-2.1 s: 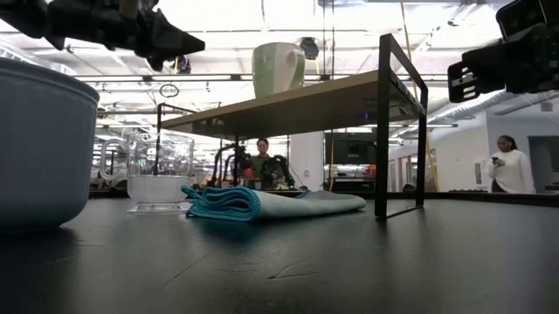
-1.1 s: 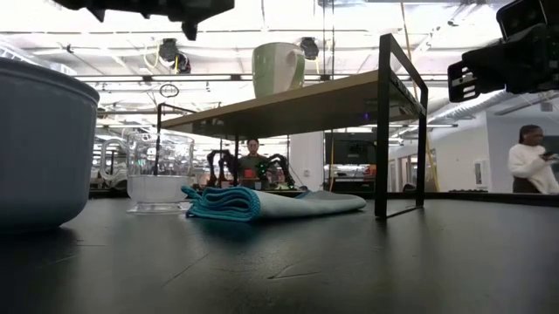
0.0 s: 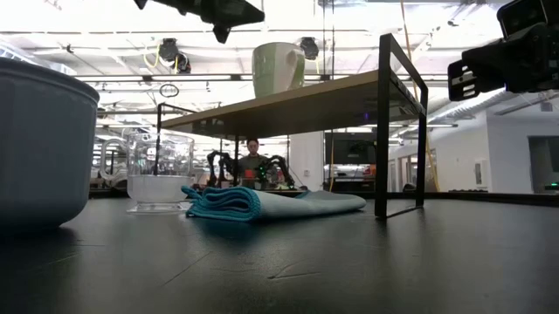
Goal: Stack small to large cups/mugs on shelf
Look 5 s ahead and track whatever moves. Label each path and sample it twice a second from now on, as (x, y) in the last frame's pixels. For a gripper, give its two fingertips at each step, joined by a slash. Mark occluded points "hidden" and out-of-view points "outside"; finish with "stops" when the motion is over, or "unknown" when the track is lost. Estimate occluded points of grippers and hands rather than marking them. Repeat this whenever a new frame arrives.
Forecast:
left gripper: (264, 15)/(262, 18) (263, 21)/(261, 14) (262, 26)/(260, 10) (261, 32)/(259, 5) (271, 22)/(267, 1) (279, 17)/(272, 0) (277, 22)/(271, 0) (287, 18)/(281, 0) (278, 27)/(269, 1) (270, 32)/(264, 2) (265, 35)/(264, 3)
right gripper: (462, 53)/(464, 57) (462, 56)/(464, 59) (461, 58)/(463, 62) (461, 61)/(463, 65) (461, 65)/(463, 69) (461, 63)/(463, 67) stops

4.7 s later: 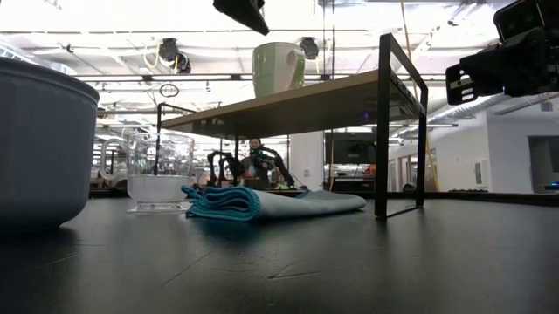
green and white mug: (279, 71) (279, 71) (279, 71) (279, 71) (279, 71) (279, 71) (276, 73) (260, 66) (234, 43) (228, 43) (226, 71)
left gripper: (266, 34)/(264, 3) (265, 35)/(265, 3) (260, 37)/(263, 4) (263, 42)/(265, 9) (262, 51)/(267, 36) (263, 53)/(267, 46) (262, 56)/(265, 49) (243, 45)/(248, 39) (212, 17)/(219, 13) (204, 21)/(211, 17) (203, 52)/(209, 49)
right gripper: (460, 59)/(462, 63) (460, 59)/(462, 63) (460, 64)/(461, 67) (459, 64)/(460, 67) (459, 64)/(460, 67) (459, 64)/(460, 67) (459, 64)/(460, 67) (458, 62)/(460, 65) (457, 55)/(459, 58) (455, 47)/(457, 50) (455, 42)/(457, 46)

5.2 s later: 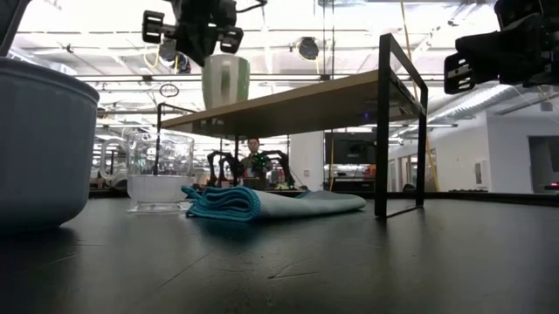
left gripper: (203, 66)/(209, 64) (206, 71)/(211, 68) (209, 72)/(219, 69) (212, 24)/(224, 25) (204, 0)/(218, 0) (195, 0)/(209, 0) (184, 0)/(194, 0) (176, 0)/(182, 0) (182, 0)/(180, 1) (181, 24)/(179, 26) (164, 40)/(162, 43)
right gripper: (455, 41)/(457, 44) (455, 41)/(457, 44) (455, 41)/(457, 44) (455, 45)/(457, 49) (455, 48)/(457, 51) (455, 51)/(457, 54) (456, 55)/(458, 58) (456, 55)/(458, 58) (457, 59)/(459, 63) (457, 59)/(459, 63) (471, 40)/(473, 43)

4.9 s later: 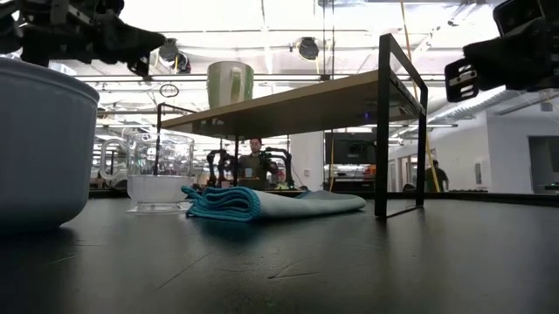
left gripper: (165, 37)/(163, 41) (159, 50)/(157, 53) (157, 65)/(155, 68) (155, 80)/(153, 84) (155, 80)/(153, 84) (153, 80)/(151, 85) (151, 80)/(149, 87) (143, 84)/(146, 93) (139, 90)/(144, 100) (138, 92)/(144, 104) (125, 92)/(131, 102)
right gripper: (463, 48)/(465, 51) (504, 7)/(506, 11) (483, 25)/(484, 29) (461, 43)/(463, 47) (496, 41)/(498, 45) (478, 36)/(479, 40) (457, 38)/(458, 42) (434, 51)/(435, 54) (428, 53)/(429, 57) stops

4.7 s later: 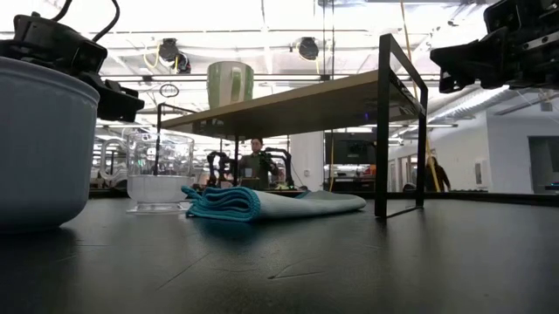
left gripper: (138, 92)/(144, 104) (116, 92)/(122, 101) (98, 92)/(104, 99) (85, 90)/(91, 96) (74, 82)/(81, 86) (72, 68)/(79, 71) (69, 54)/(78, 56) (68, 31)/(77, 33) (90, 43)/(95, 42) (64, 37)/(69, 34) (52, 48)/(63, 49)
right gripper: (429, 51)/(430, 55) (430, 53)/(431, 57) (431, 54)/(431, 58) (431, 54)/(431, 58) (431, 56)/(431, 60) (431, 58)/(431, 62) stops

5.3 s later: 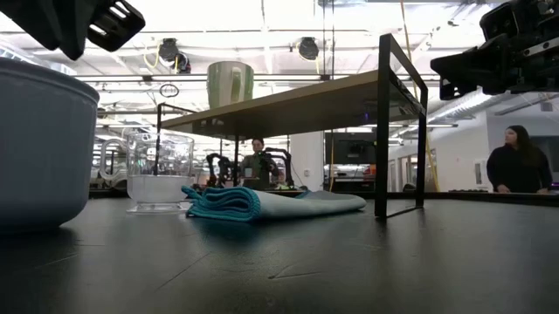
large blue-gray cup: (40, 146) (40, 146) (40, 146) (40, 146) (40, 146) (40, 146) (40, 146) (36, 145) (34, 142) (37, 135) (51, 122)
left gripper: (52, 50)/(75, 59) (46, 57)/(84, 72) (42, 65)/(88, 81) (38, 72)/(86, 86) (50, 82)/(95, 99) (54, 90)/(100, 108) (52, 92)/(98, 112) (63, 96)/(89, 110) (73, 92)/(85, 100) (80, 81)/(91, 87) (103, 69)/(114, 74)

